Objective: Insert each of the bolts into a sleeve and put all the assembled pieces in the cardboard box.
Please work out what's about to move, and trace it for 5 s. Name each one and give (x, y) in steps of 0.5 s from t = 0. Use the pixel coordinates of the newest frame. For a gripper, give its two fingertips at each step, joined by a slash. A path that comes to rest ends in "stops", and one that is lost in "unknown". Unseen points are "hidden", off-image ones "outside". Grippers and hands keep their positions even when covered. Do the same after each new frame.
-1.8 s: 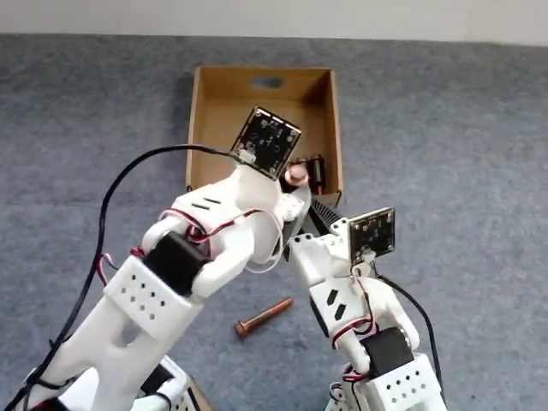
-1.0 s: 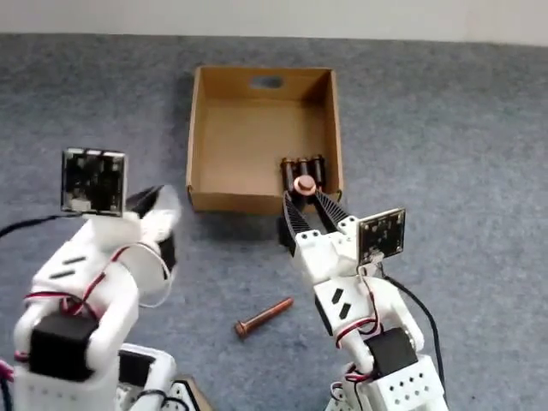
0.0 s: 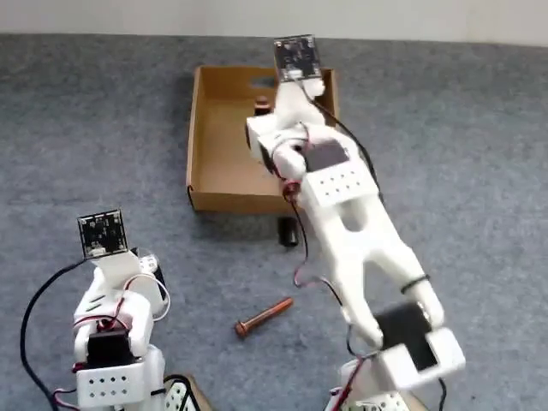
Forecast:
copper bolt: (263, 123) (263, 170) (263, 175) hidden (272, 177) hidden hidden hidden hidden (272, 177) (272, 177)
black sleeve: (263, 121) hidden hidden hidden (271, 176) hidden hidden hidden hidden (271, 176) (271, 176)
right gripper: (251, 124)/(274, 120) (253, 168)/(273, 165) (253, 175)/(274, 172) (251, 174)/(276, 170) (274, 135)/(296, 132) (272, 172)/(296, 166) (270, 208)/(296, 201) (269, 237)/(296, 229) (273, 236)/(296, 229) (277, 235)/(297, 230) (322, 243)/(342, 241)

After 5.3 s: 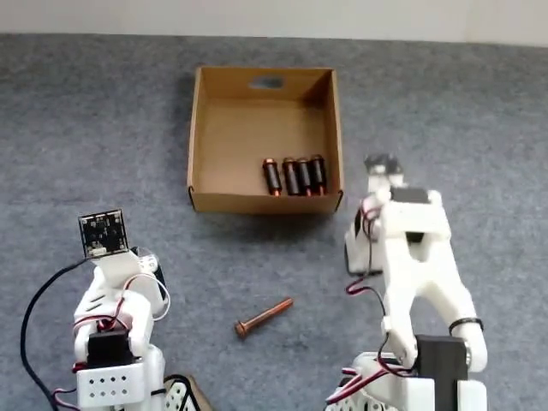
copper bolt: (264, 317) (264, 317) (264, 317) (264, 317) (264, 317) (264, 317) (264, 317) (264, 317) (261, 310) (257, 300) (256, 296)
left gripper: (136, 248)/(146, 251) (136, 248)/(146, 251) (136, 248)/(146, 251) (136, 248)/(146, 251) (140, 262)/(150, 265) (176, 252)/(187, 257) (230, 283)/(241, 295) (242, 314)/(255, 331) (235, 308)/(243, 322) (207, 287)/(214, 296) (209, 286)/(216, 293)
right gripper: (355, 249)/(375, 248) (349, 267)/(369, 261) (354, 267)/(373, 261) (360, 272)/(380, 266) (355, 260)/(380, 260) (355, 257)/(382, 259) stops

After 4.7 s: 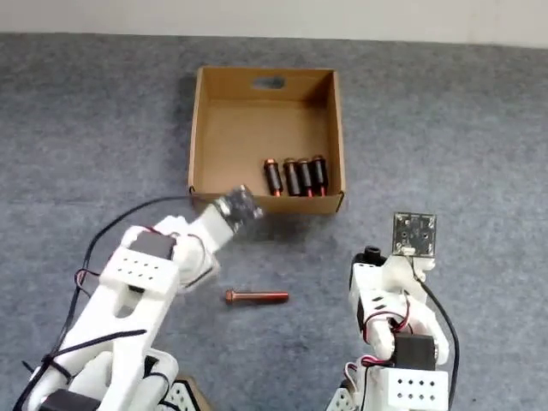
copper bolt: (256, 296) (256, 296) (256, 277) stops
left gripper: (193, 276)/(200, 283) (220, 293)/(227, 301) (215, 269)/(223, 276) (223, 269)/(233, 270) (230, 270)/(241, 266) (230, 273)/(244, 265) (231, 276)/(247, 265) (231, 276)/(246, 265) (231, 276)/(246, 266) (233, 277)/(251, 266) (234, 277)/(257, 266)

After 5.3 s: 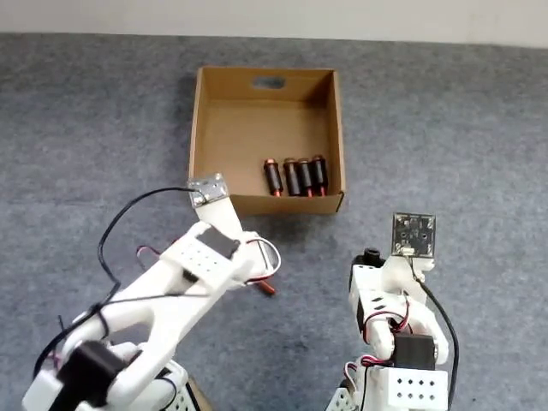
copper bolt: (252, 276) (252, 276) (242, 281) (220, 291) (210, 285) (210, 286) (211, 285) (210, 278) (211, 242) (225, 191) (251, 169)
black sleeve: (371, 260) (371, 260) (371, 260) (371, 260) (371, 260) (371, 260) (371, 260) (371, 260) (359, 250) (318, 223) (283, 207)
left gripper: (234, 275)/(260, 265) (235, 276)/(259, 268) (228, 278)/(249, 271) (211, 278)/(231, 274) (207, 273)/(221, 278) (209, 267)/(224, 272) (210, 269)/(224, 274) (210, 259)/(223, 264) (210, 220)/(226, 226) (218, 177)/(237, 182) (240, 162)/(263, 168)
right gripper: (356, 258)/(384, 260) (356, 258)/(384, 260) (356, 258)/(384, 260) (356, 258)/(384, 260) (356, 258)/(384, 260) (356, 258)/(384, 260) (356, 258)/(384, 260) (356, 258)/(384, 260) (345, 247)/(372, 249) (306, 221)/(331, 217) (271, 206)/(295, 198)

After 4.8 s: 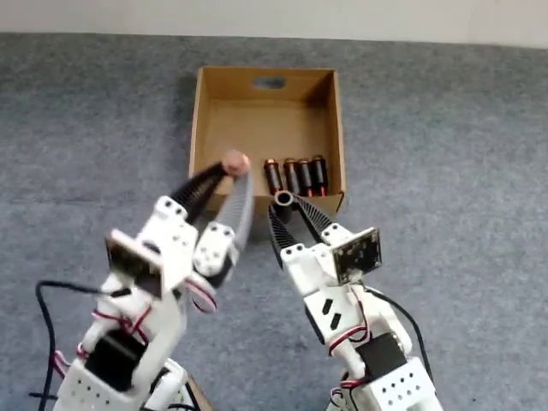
copper bolt: (236, 170) (274, 167) (288, 174) (283, 181) (279, 180) (275, 183) (274, 200) (274, 210) (277, 228) (277, 205) (268, 144)
black sleeve: (283, 206) (283, 209) hidden hidden hidden (282, 212) hidden (273, 214) (277, 229) (277, 206) (267, 141)
left gripper: (224, 164)/(246, 170) (264, 158)/(289, 166) (279, 164)/(301, 172) (273, 171)/(295, 179) (266, 167)/(288, 173) (260, 167)/(281, 171) (260, 187)/(284, 192) (217, 192)/(234, 194) (153, 227)/(163, 228) (154, 276)/(164, 274) (163, 287)/(173, 289)
right gripper: (271, 205)/(295, 197) (271, 207)/(295, 199) (271, 208)/(295, 199) (269, 210)/(293, 202) (268, 210)/(292, 201) (267, 209)/(290, 200) (263, 210)/(287, 201) (261, 210)/(285, 201) (264, 225)/(289, 217) (262, 202)/(289, 193) (253, 137)/(279, 134)

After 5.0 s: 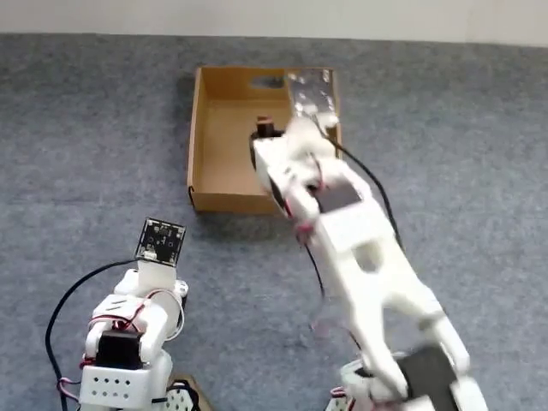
copper bolt: (268, 144) hidden hidden (266, 176) stops
black sleeve: (267, 141) hidden hidden (266, 175) stops
right gripper: (253, 137)/(279, 134) (250, 155)/(275, 152) (246, 173)/(271, 170) (258, 153)/(282, 152) (281, 146)/(304, 144) (302, 223)/(321, 224) (303, 245)/(315, 246) (302, 253)/(313, 254) (319, 245)/(329, 247) (329, 261)/(339, 264) (331, 289)/(342, 291)

